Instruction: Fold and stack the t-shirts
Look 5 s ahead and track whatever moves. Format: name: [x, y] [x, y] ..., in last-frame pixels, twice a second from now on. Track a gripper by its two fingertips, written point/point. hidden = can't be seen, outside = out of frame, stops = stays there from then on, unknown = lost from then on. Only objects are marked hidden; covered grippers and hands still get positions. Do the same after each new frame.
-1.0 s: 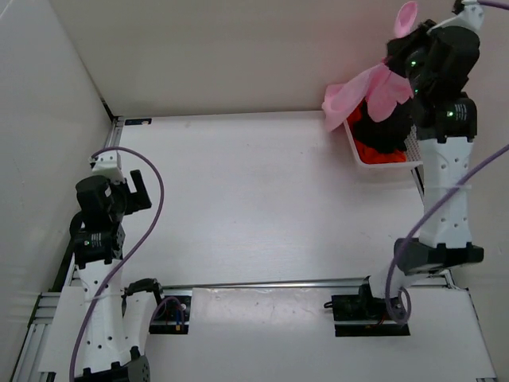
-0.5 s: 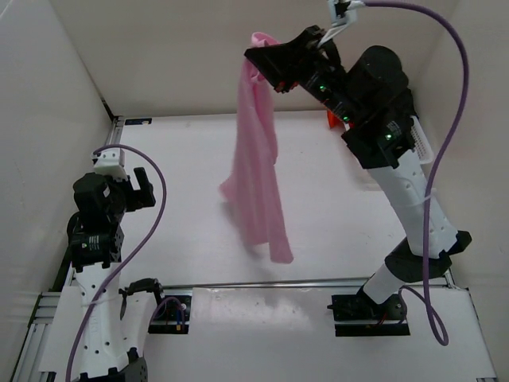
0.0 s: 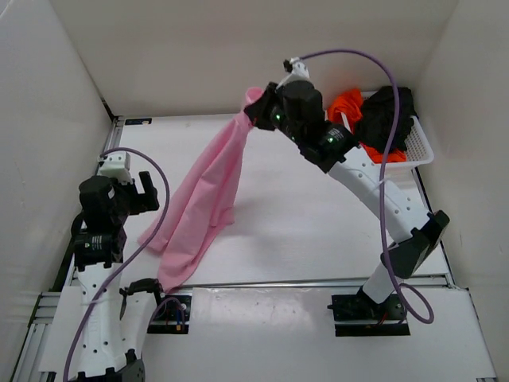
pink t-shirt: [202, 203] [221, 200] [225, 200] [227, 197] [231, 197] [232, 196] [228, 192] [224, 189] [224, 189] [224, 189] [220, 187]
robot's left gripper: [125, 191]/[155, 189] [162, 219]/[187, 221] [171, 236]/[180, 237] [144, 168]/[164, 167] [169, 230]/[191, 237] [163, 221]/[178, 224] [139, 187]/[159, 186] [182, 224]/[193, 228] [181, 209]/[192, 212] [186, 208]/[196, 211] [191, 206]/[191, 206]
robot's right gripper: [247, 107]/[247, 107] [306, 187]/[306, 187] [300, 190]/[300, 190] [285, 191]/[285, 191] [319, 212]/[333, 223] [293, 183]/[293, 183] [285, 200]/[285, 200] [293, 210]/[298, 212] [295, 224]/[302, 226] [297, 234]/[307, 237] [294, 233]/[306, 236]

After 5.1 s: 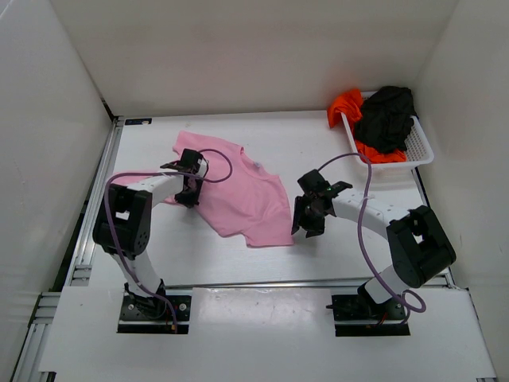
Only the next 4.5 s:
pink t-shirt: [220, 187] [217, 189] [213, 184] [212, 179] [214, 177] [215, 174] [216, 170] [250, 163] [286, 173] [306, 185]
robot's left gripper: [190, 206]/[190, 206] [180, 209]/[191, 211] [174, 209]/[185, 211] [182, 205]/[194, 207] [187, 202]/[193, 203] [183, 206]/[192, 208] [189, 195]/[195, 196] [183, 192]/[183, 192] [202, 197]/[212, 200] [260, 226]/[267, 232]
robot's right gripper: [292, 233]/[305, 235] [279, 235]/[290, 236] [284, 225]/[284, 225] [287, 187]/[287, 187] [288, 182]/[288, 182] [293, 179]/[293, 179] [291, 179]/[291, 179] [295, 110]/[295, 110] [298, 101]/[298, 101] [327, 132]/[327, 132]

